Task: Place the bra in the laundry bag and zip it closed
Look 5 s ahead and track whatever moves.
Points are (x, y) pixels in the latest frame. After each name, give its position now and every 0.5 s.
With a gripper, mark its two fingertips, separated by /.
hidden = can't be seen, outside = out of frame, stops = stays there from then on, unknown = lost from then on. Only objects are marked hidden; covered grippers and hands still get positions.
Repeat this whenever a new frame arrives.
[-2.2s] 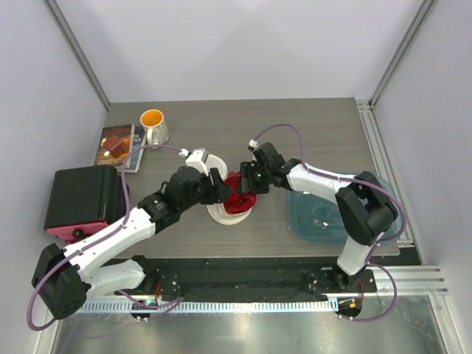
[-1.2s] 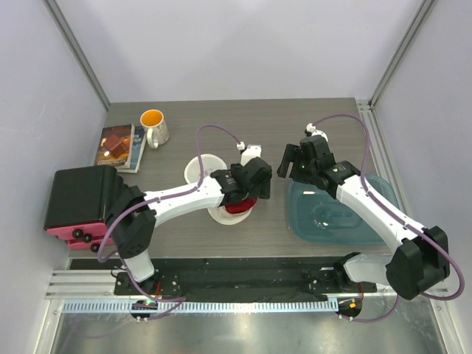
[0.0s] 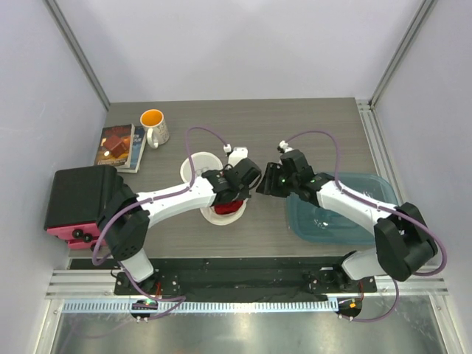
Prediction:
red bra: (230, 200) (226, 201) (226, 201) (226, 200) (225, 199) (227, 196) (228, 194) (229, 194) (229, 194) (235, 196) (243, 195)
white round laundry bag: (215, 190) (215, 190) (215, 190) (214, 190) (214, 190) (218, 191) (222, 192) (223, 192) (223, 192) (229, 193) (238, 194)
robot's left gripper: (241, 191)/(242, 191) (239, 191)/(240, 191) (239, 190)/(239, 190) (238, 191)/(239, 191) (235, 194)/(235, 194) (239, 200)/(239, 200) (217, 187)/(237, 184) (191, 194)/(205, 182) (200, 183)/(204, 178) (206, 162)/(207, 162) (218, 180)/(218, 180)
robot's right gripper: (257, 191)/(265, 192) (243, 197)/(251, 198) (238, 200)/(245, 201) (238, 199)/(239, 200) (240, 195)/(240, 195) (246, 191)/(246, 191) (246, 189)/(246, 189) (249, 191)/(249, 191) (248, 192)/(248, 192) (255, 184)/(255, 184) (245, 175)/(245, 175)

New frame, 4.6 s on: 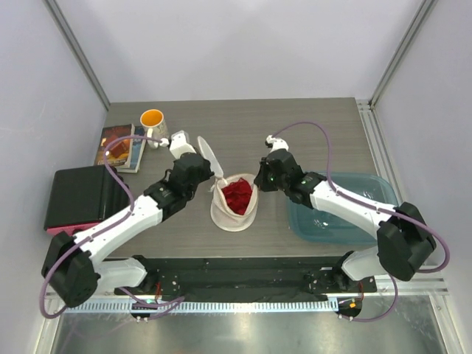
white round laundry bag: (231, 194) (240, 195) (245, 195) (248, 195) (250, 195) (248, 195) (245, 195) (240, 195) (236, 195) stops
robot's left gripper: (207, 161)/(207, 161) (222, 183)/(222, 183) (240, 202)/(240, 202) (247, 208)/(259, 221) (209, 170)/(234, 178) (223, 189)/(243, 188) (230, 189)/(235, 189) (223, 210)/(236, 209) (216, 217)/(229, 215) (233, 228)/(245, 230) (242, 219)/(251, 221)
robot's right gripper: (255, 182)/(255, 182) (244, 173)/(244, 173) (241, 166)/(241, 166) (243, 163)/(251, 163) (260, 157)/(279, 157) (257, 192)/(274, 191) (250, 214)/(264, 214) (242, 177)/(255, 179) (254, 183)/(272, 183) (260, 189)/(278, 189) (258, 200)/(275, 200)

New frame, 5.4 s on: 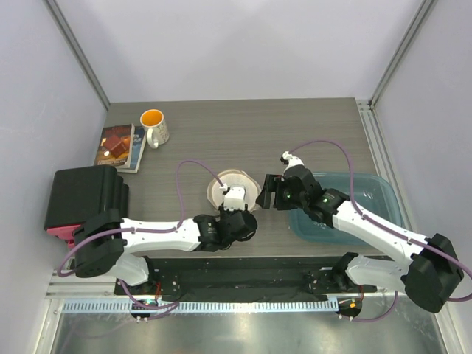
robot's left gripper: (237, 219)/(244, 220) (233, 218)/(242, 219) (233, 218)/(238, 218) (236, 215)/(236, 215) (244, 215)/(244, 215) (229, 207)/(230, 207) (232, 211)/(232, 211) (241, 214)/(241, 214) (241, 209)/(241, 209) (238, 211)/(239, 211) (242, 213)/(243, 213)
robot's right gripper: (257, 201)/(274, 201) (255, 204)/(272, 204) (251, 207)/(267, 208) (247, 208)/(260, 214) (247, 204)/(251, 207) (254, 187)/(254, 187) (245, 194)/(259, 197) (243, 204)/(251, 207) (247, 194)/(247, 194) (248, 193)/(262, 197) (245, 202)/(250, 204)

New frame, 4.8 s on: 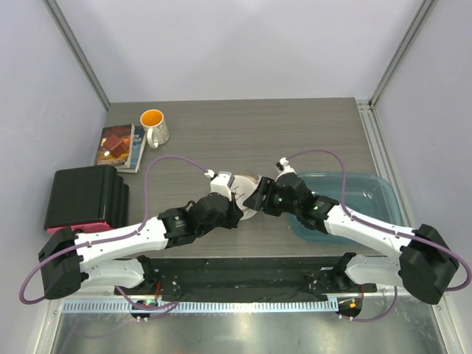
white round laundry bag: (237, 196) (236, 190) (239, 177) (240, 184) (240, 184) (239, 185) (223, 184) (221, 190) (226, 193) (230, 193) (227, 190)
robot's left gripper: (242, 213)/(243, 213) (240, 205)/(240, 205) (232, 212)/(235, 213) (245, 192)/(254, 194) (239, 193)/(246, 194) (240, 191)/(241, 191) (229, 198)/(229, 198) (227, 205)/(228, 205) (240, 209)/(241, 209) (238, 208)/(239, 208) (224, 207)/(224, 207)
robot's right gripper: (245, 203)/(256, 206) (243, 187)/(243, 187) (250, 172)/(250, 172) (248, 179)/(248, 179) (248, 179)/(248, 179) (246, 181)/(246, 181) (237, 174)/(237, 174) (232, 171)/(241, 173) (239, 187)/(260, 194) (239, 190)/(242, 191) (232, 180)/(233, 180)

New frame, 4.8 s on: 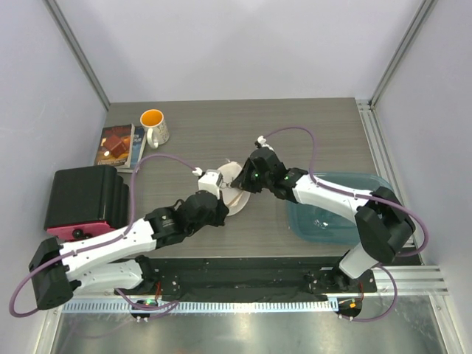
white round laundry bag: (229, 189) (225, 194) (222, 198) (226, 196) (219, 192) (221, 197) (225, 201) (234, 194) (227, 191) (228, 198) (229, 199)
robot's left gripper: (227, 210)/(228, 210) (216, 210)/(216, 210) (233, 209)/(234, 210) (239, 208)/(240, 208) (223, 202)/(224, 202) (229, 206)/(230, 207) (244, 208)/(245, 208) (237, 209)/(238, 209) (214, 202)/(214, 202) (225, 206)/(225, 206) (238, 208)/(238, 208)
robot's right gripper: (234, 184)/(235, 184) (232, 164)/(247, 167) (237, 193)/(253, 199) (243, 189)/(244, 189) (237, 171)/(238, 171) (242, 180)/(259, 185) (240, 197)/(250, 202) (250, 184)/(250, 184) (242, 179)/(242, 179) (236, 189)/(252, 194) (235, 193)/(241, 195)

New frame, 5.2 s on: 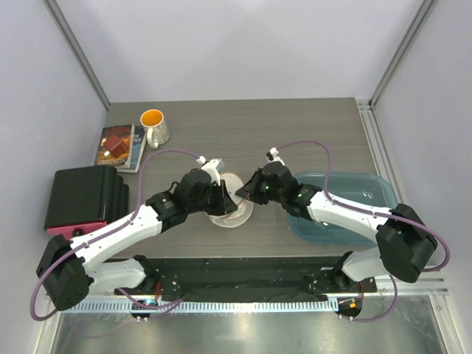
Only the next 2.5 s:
white round laundry bag: (229, 200) (230, 193) (226, 188) (219, 167) stops
robot's left gripper: (236, 207)/(236, 207) (216, 205)/(216, 205) (198, 206)/(213, 207) (191, 210)/(209, 209) (206, 220)/(223, 219) (219, 226)/(234, 223)
robot's right gripper: (239, 193)/(239, 193) (242, 183)/(242, 183) (235, 174)/(235, 174) (230, 152)/(232, 155) (235, 179)/(259, 179) (260, 208)/(284, 207)

